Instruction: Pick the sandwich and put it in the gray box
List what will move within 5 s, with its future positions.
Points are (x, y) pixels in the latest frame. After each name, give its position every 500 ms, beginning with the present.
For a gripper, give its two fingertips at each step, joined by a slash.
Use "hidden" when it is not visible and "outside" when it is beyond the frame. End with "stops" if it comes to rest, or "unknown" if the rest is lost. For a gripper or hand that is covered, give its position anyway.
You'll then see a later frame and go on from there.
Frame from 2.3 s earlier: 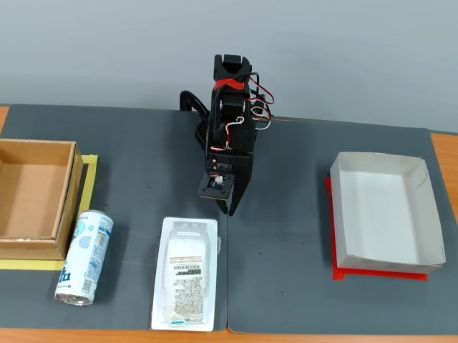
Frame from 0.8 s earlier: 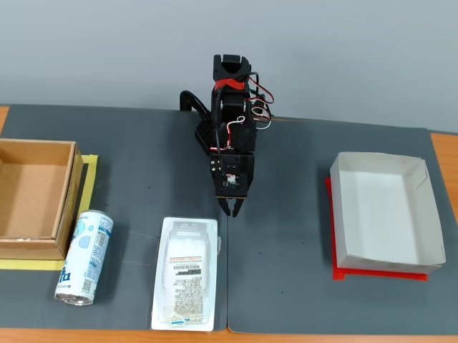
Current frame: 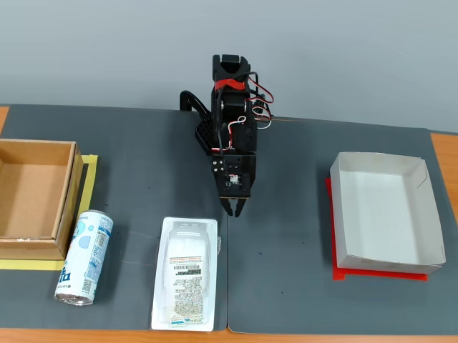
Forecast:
gripper: (233, 218)/(233, 218) (234, 217)/(233, 217) (242, 212)/(242, 212) (245, 216)/(244, 216) (209, 219)/(209, 219) (188, 223)/(187, 223) (186, 234)/(185, 234) (200, 238)/(200, 237) (200, 238)/(166, 238) (213, 242)/(170, 247) (212, 250)/(170, 255)

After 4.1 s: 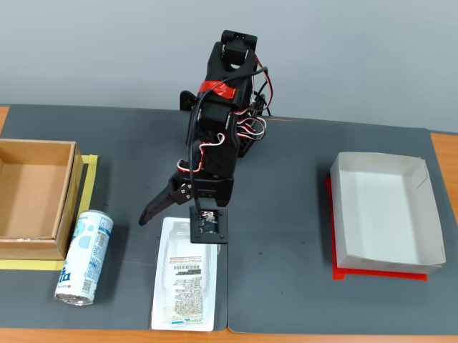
sandwich in white plastic package: (185, 274) (185, 274) (185, 274) (184, 274) (181, 274) (184, 274) (201, 276) (243, 271) (334, 236) (403, 206) (419, 212)
gripper: (201, 237)/(159, 238) (213, 243)/(170, 248) (211, 253)/(170, 259) (206, 259)/(165, 265) (200, 260)/(176, 263) (196, 260)/(190, 260) (204, 258)/(199, 258) (249, 242)/(244, 242) (336, 204)/(332, 206) (394, 168)/(391, 172) (414, 180)/(412, 184)

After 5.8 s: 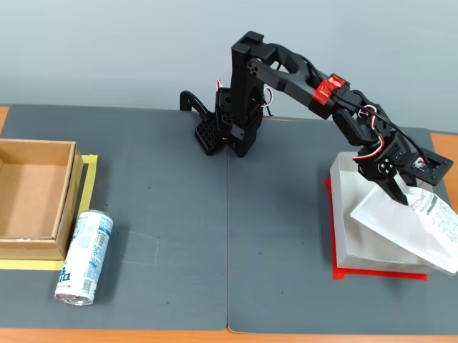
sandwich in white plastic package: (411, 227) (405, 227) (401, 227) stops
gripper: (414, 196)/(412, 199) (412, 199)/(408, 206) (412, 199)/(402, 216) (401, 205)/(401, 205) (327, 219)/(327, 219) (252, 209)/(252, 209) (240, 209)/(240, 209) (230, 214)/(229, 214) stops

